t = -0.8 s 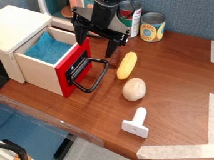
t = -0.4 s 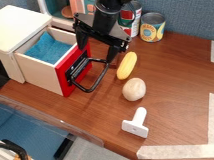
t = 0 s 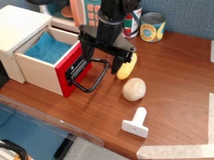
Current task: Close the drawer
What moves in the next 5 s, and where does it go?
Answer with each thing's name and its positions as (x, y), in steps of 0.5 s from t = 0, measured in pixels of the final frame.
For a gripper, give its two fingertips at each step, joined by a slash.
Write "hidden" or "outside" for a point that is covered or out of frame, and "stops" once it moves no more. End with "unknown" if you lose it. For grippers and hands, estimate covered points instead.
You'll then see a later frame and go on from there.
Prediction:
red-fronted wooden drawer: (56, 61) (56, 61) (56, 61) (56, 61) (56, 61) (56, 61) (56, 61) (56, 61) (53, 60) (45, 57) (39, 55)
black robot gripper: (87, 61)/(113, 73) (96, 75)/(122, 86) (102, 87)/(129, 96) (104, 92)/(130, 100) (95, 88)/(120, 97) (96, 87)/(121, 96) (103, 82)/(130, 92) (100, 84)/(127, 94) (96, 85)/(121, 95) (87, 85)/(111, 94) (80, 82)/(103, 90)

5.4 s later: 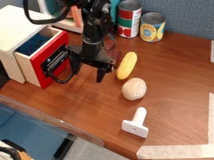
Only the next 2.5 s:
red-fronted wooden drawer: (35, 54) (34, 53) (34, 53) (33, 53) (25, 50) (19, 48)
black robot gripper: (75, 74)/(99, 82) (65, 70)/(88, 79) (58, 68)/(82, 77) (52, 69)/(77, 77) (41, 68)/(67, 74) (34, 67)/(59, 73)

